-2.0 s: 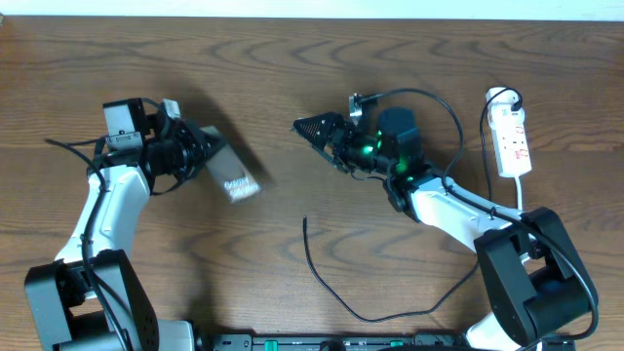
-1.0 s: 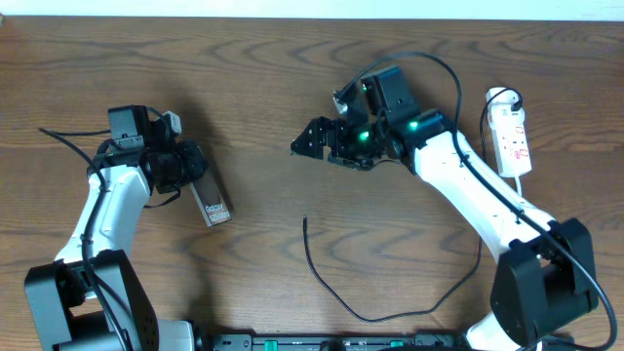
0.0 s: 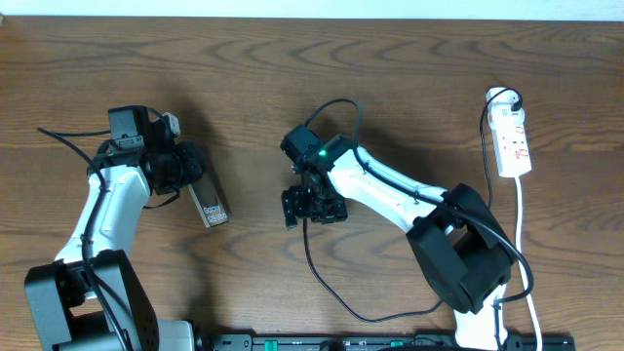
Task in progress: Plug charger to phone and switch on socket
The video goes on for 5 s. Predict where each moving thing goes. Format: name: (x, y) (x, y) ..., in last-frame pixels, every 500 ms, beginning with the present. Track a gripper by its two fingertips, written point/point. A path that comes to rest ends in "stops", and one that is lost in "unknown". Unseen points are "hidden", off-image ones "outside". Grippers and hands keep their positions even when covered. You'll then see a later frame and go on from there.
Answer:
robot's right gripper: (288, 224)/(321, 222) (298, 223)/(325, 224) (301, 220)/(327, 222) (298, 222)/(323, 225) (294, 227)/(316, 229) (292, 229)/(315, 231) (295, 230)/(314, 232) (303, 228)/(310, 229) (310, 232)/(310, 232) (306, 245)/(306, 245) (296, 249)/(296, 249)

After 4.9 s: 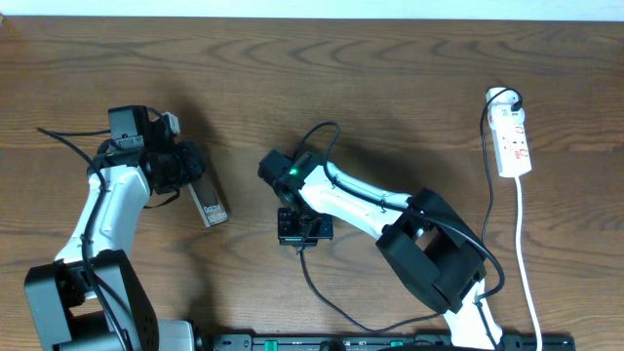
Galaxy smartphone: (203, 187) (203, 187) (206, 187) (215, 184) (220, 169) (218, 153) (226, 125) (239, 112) stops
black charging cable: (454, 302) (453, 291) (429, 278) (423, 272) (433, 277) (432, 277) (423, 273) (415, 267) (413, 262) stops
robot's left gripper: (201, 164)/(202, 163) (200, 164)/(202, 163) (206, 162)/(207, 162) (219, 159)/(220, 158) (230, 142)/(231, 142) (234, 132)/(235, 133) (227, 81)/(227, 81) (248, 79)/(249, 79) stops
robot's right gripper: (300, 249)/(300, 249) (305, 215)/(305, 215) (275, 189)/(275, 189) (265, 195)/(265, 195) (305, 188)/(305, 188) (301, 194)/(301, 194) (275, 184)/(275, 184) (266, 181)/(266, 181) (263, 175)/(263, 175) stops

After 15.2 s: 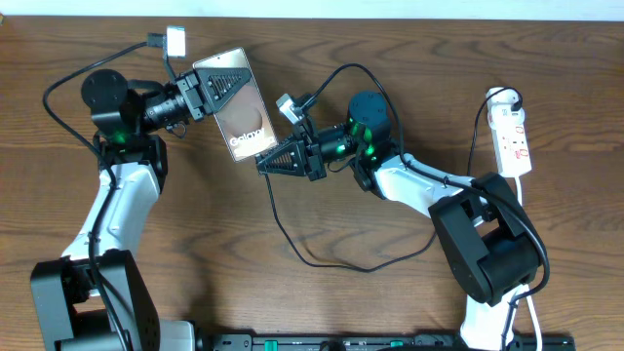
Galaxy smartphone: (236, 104) (235, 103) (234, 101) (234, 98) (235, 97) (246, 118) (238, 118) (191, 123) (194, 153) (197, 183) (201, 208)
black charging cable: (409, 256) (409, 255) (408, 253) (408, 252) (408, 252) (408, 256) (405, 257) (392, 246) (398, 256) (404, 267) (410, 276)
robot's left gripper: (248, 73)/(248, 73) (249, 74)/(249, 75) (248, 72)/(248, 72) (250, 73)/(250, 73) (251, 73)/(252, 74) (261, 95)/(261, 96) (251, 95)/(252, 96) (202, 100)/(202, 100) (210, 149)/(211, 148) (195, 190)/(196, 189) (194, 194)/(195, 193)
robot's right gripper: (259, 165)/(259, 165) (259, 164)/(259, 164) (258, 160)/(258, 160) (257, 158)/(257, 158) (258, 157)/(258, 157) (257, 141)/(257, 128) (257, 144)/(257, 123) (269, 134)/(274, 123) (270, 141)/(276, 132) (271, 146)/(277, 136) (271, 147)/(277, 137)

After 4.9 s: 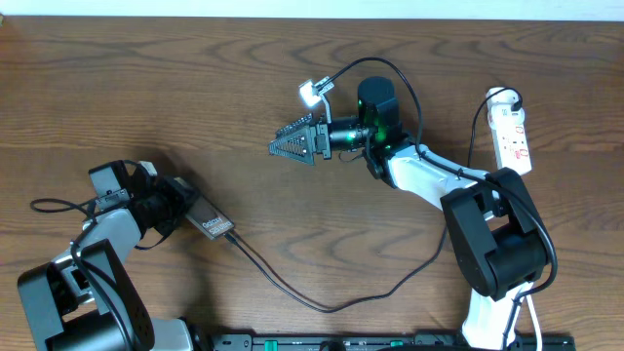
Galaxy smartphone: (200, 208) (205, 207) (210, 208) (212, 208) stops
robot's left gripper: (194, 193)/(194, 192) (193, 198)/(197, 192) (193, 201)/(200, 189) (194, 205)/(202, 190) (192, 210)/(201, 195) (191, 214)/(202, 196) (191, 219)/(204, 197) (190, 222)/(204, 200) (189, 226)/(205, 198) (188, 229)/(207, 196) (189, 235)/(209, 201)

